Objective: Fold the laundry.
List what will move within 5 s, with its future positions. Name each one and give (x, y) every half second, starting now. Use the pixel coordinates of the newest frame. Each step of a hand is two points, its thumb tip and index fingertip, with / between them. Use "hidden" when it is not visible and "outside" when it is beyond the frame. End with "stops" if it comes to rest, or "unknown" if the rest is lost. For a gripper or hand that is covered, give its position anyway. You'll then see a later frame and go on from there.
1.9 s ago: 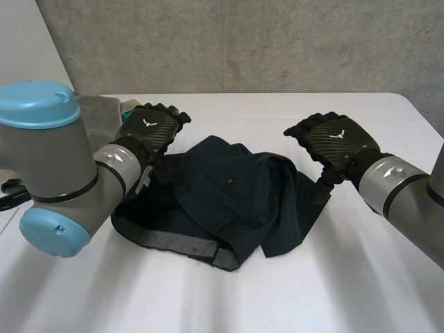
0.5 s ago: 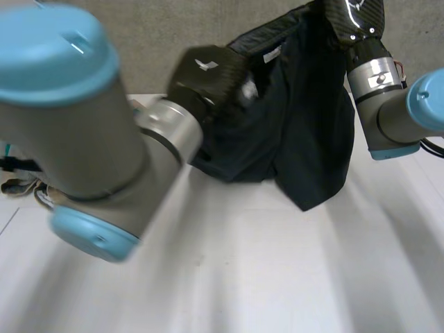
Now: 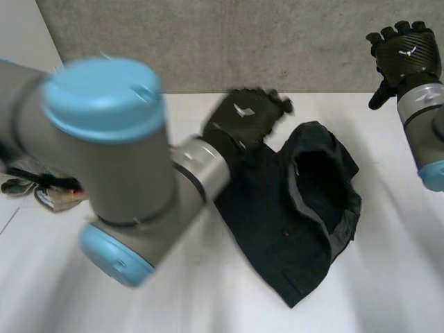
dark navy shorts: (284, 201) (295, 205) (295, 200) (295, 165) (236, 121) (253, 52) (233, 90) (235, 81) (246, 169) (245, 206) (244, 210)
left robot hand: (251, 173)/(290, 108) (178, 169)/(206, 121) (185, 194)/(212, 151) (182, 141)/(194, 121) (161, 52)/(180, 35) outside (158, 62)/(172, 45) outside (182, 103)/(191, 89) (167, 91)/(181, 36) (166, 236)/(196, 170)
right robot hand: (372, 107)/(368, 37) (285, 266)/(279, 201) (288, 258)/(281, 225) (321, 137)/(320, 117) (378, 59)/(371, 38) outside (323, 64)/(315, 43) outside (325, 118)/(321, 101) (321, 113)/(313, 60) (357, 240)/(316, 187)

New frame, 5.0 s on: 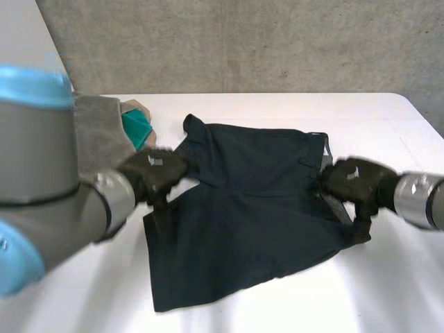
dark navy shorts: (244, 210) (241, 205) (246, 195) (246, 198) (253, 210) (258, 198) (260, 201) (261, 200) (262, 200) (260, 203) (255, 202)
left robot hand: (166, 236)/(196, 170) (168, 280)/(202, 212) (182, 293)/(214, 234) (205, 279)/(225, 237) (189, 279)/(218, 216) (212, 289)/(235, 223) (230, 275)/(243, 236) (224, 288)/(250, 245) (228, 295)/(258, 253) (221, 279)/(251, 237) (203, 254)/(241, 197)
right robot hand: (357, 240)/(316, 187) (333, 219)/(314, 187) (319, 184)/(310, 163) (329, 179)/(318, 158) (334, 201)/(316, 172) (321, 177)/(312, 155) (325, 175)/(315, 154) (327, 172)/(317, 151) (329, 170)/(319, 149) (331, 172)/(320, 152) (321, 164)/(310, 144)

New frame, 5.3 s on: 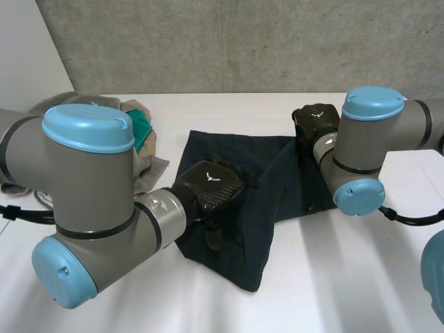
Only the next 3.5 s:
dark navy shorts: (250, 196) (255, 192) (258, 187) (250, 187) (250, 182) (253, 155) (253, 171) (253, 184)
left robot hand: (215, 248)/(255, 185) (227, 252)/(267, 203) (205, 211)/(233, 183) (183, 205)/(199, 170) (190, 213)/(196, 165) (169, 141)/(180, 119) (158, 202)/(180, 176) (150, 251)/(179, 222)
right robot hand: (304, 147)/(296, 128) (311, 157)/(302, 138) (315, 177)/(304, 157) (304, 182)/(292, 162) (309, 157)/(299, 136) (321, 114)/(314, 95) (332, 163)/(322, 144) (341, 203)/(328, 184)

